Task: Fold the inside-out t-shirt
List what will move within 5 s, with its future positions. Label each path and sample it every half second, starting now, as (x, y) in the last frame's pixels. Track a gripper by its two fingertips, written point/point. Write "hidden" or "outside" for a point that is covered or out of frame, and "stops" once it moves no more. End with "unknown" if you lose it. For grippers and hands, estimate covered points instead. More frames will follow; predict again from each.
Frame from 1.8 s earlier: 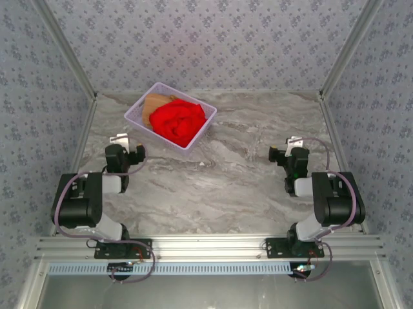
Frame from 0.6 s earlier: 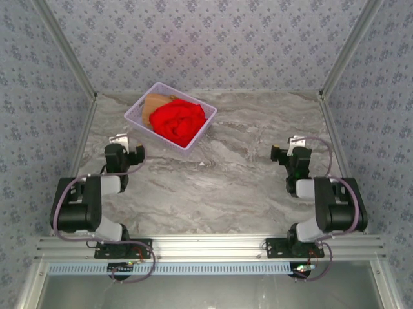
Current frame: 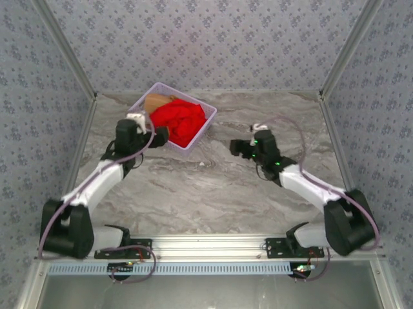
red t-shirt: (178, 121) (157, 124) (135, 128) (114, 131) (136, 116) (132, 130) (191, 145) (188, 152) (199, 149) (210, 145) (219, 140)
lavender plastic basket: (170, 117) (170, 117) (170, 117) (170, 117) (146, 111) (132, 110) stops
tan garment: (166, 115) (166, 115) (165, 116) (165, 116) (143, 109) (129, 109) stops
robot's left gripper: (144, 131)/(164, 129) (164, 126)/(176, 126) (152, 103)/(152, 103) (108, 70)/(108, 70) (92, 78)/(92, 78) (129, 83)/(129, 83) (174, 102)/(174, 102) (181, 94)/(191, 94) (181, 153)/(199, 159) (171, 172)/(184, 175) (178, 126)/(178, 126)
robot's right gripper: (235, 141)/(255, 142) (210, 142)/(229, 142) (204, 134)/(221, 136) (195, 121)/(206, 125) (176, 114)/(185, 115) (199, 119)/(213, 118) (213, 160)/(221, 153) (221, 151)/(221, 151) (242, 131)/(243, 131) (257, 125)/(258, 125) (286, 95)/(286, 95)

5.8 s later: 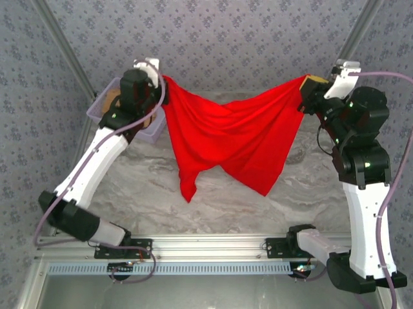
red t-shirt: (232, 133) (231, 135) (229, 137) (228, 139) (228, 139) (228, 139) (228, 140) (228, 140) (227, 129) (226, 123) (225, 119)
robot's left gripper: (161, 79)/(161, 79) (159, 86)/(177, 86) (162, 145)/(179, 144) (186, 162)/(202, 164) (217, 160)/(226, 165) (220, 160)/(220, 160) (218, 142)/(218, 142) (217, 142)/(217, 142) (187, 112)/(187, 112) (136, 89)/(136, 89) (144, 58)/(144, 58)
robot's right gripper: (308, 78)/(308, 78) (247, 98)/(248, 98) (207, 141)/(214, 140) (250, 155)/(261, 155) (271, 158)/(281, 162) (284, 163)/(292, 168) (263, 169)/(272, 174) (263, 176)/(264, 176) (287, 132)/(287, 132) (329, 92)/(330, 92) (299, 49)/(300, 49)

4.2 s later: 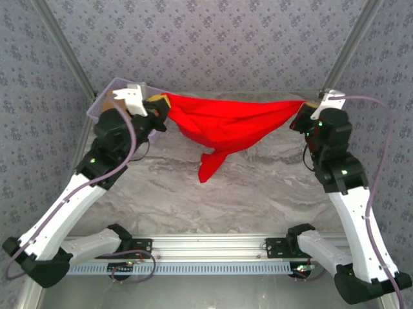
red t-shirt: (227, 125) (226, 121) (224, 118) (223, 114) (223, 129) (223, 144) stops
robot's left gripper: (166, 96)/(166, 96) (130, 79)/(130, 79) (141, 38)/(141, 38) (156, 106)/(156, 106) (178, 193)/(185, 193) (218, 181)/(227, 192) (228, 186)/(232, 196) (231, 189)/(231, 189) (231, 188)/(234, 195) (232, 190)/(233, 192) (234, 189)/(235, 189)
robot's right gripper: (307, 105)/(307, 106) (322, 83)/(323, 83) (310, 15)/(310, 15) (299, 100)/(300, 100) (284, 178)/(288, 179) (276, 165)/(286, 169) stops

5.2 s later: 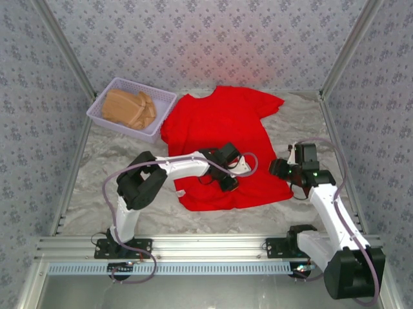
red t-shirt: (223, 147) (223, 147) (223, 145) (224, 140) (227, 133) (226, 136) (223, 134) (246, 142) (236, 143) (227, 145) (217, 149)
robot's left gripper: (234, 187)/(234, 187) (231, 152)/(231, 152) (228, 138)/(228, 138) (234, 132)/(234, 132) (248, 132)/(248, 132) (237, 124)/(237, 124) (201, 101)/(201, 101) (186, 119)/(186, 119) (185, 133)/(185, 133) (176, 154)/(176, 154) (170, 142)/(185, 141)
robot's right gripper: (272, 167)/(282, 171) (229, 186)/(235, 183) (220, 171)/(225, 169) (217, 154)/(222, 152) (212, 139)/(222, 137) (214, 145)/(228, 144) (223, 148)/(223, 148) (223, 135)/(223, 135) (212, 128)/(212, 128) (238, 61)/(239, 61) (226, 92)/(226, 92)

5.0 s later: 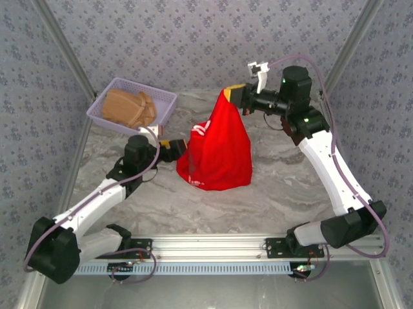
red t-shirt: (217, 149) (220, 164) (220, 156) (214, 127) (206, 166) (206, 166) (207, 165) stops
robot's left gripper: (170, 142)/(184, 141) (202, 146)/(212, 145) (207, 130)/(207, 130) (172, 111)/(172, 111) (179, 181)/(187, 182) (181, 171)/(194, 174) (185, 164)/(200, 170) (186, 154)/(186, 154) (187, 157)/(187, 157) (181, 154)/(181, 154) (170, 148)/(183, 148)
robot's right gripper: (226, 91)/(226, 91) (233, 123)/(233, 123) (248, 126)/(248, 126) (272, 129)/(272, 129) (240, 166)/(250, 165) (211, 168)/(211, 168) (194, 134)/(194, 135) (216, 145)/(222, 145) (205, 173)/(212, 168) (206, 158)/(206, 158) (223, 120)/(224, 120)

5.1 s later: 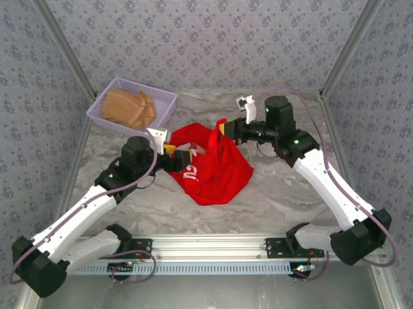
red t-shirt: (210, 164) (209, 165) (208, 166) (208, 167) (208, 167) (211, 165) (220, 159) (226, 156) (224, 145) (210, 144) (209, 169)
robot's left gripper: (175, 148)/(190, 152) (212, 147)/(214, 148) (199, 129)/(199, 129) (206, 131)/(206, 131) (205, 131)/(205, 131) (204, 125)/(207, 126) (178, 156)/(194, 159) (180, 169)/(194, 170) (164, 126)/(164, 126) (140, 115)/(140, 115) (175, 154)/(187, 156)
robot's right gripper: (220, 127)/(221, 127) (224, 128)/(225, 128) (237, 120)/(243, 118) (213, 166)/(219, 160) (214, 164)/(217, 161) (219, 161)/(219, 160) (255, 122)/(255, 122) (265, 125)/(265, 125) (293, 100)/(293, 100) (287, 113)/(287, 113) (264, 155)/(264, 155)

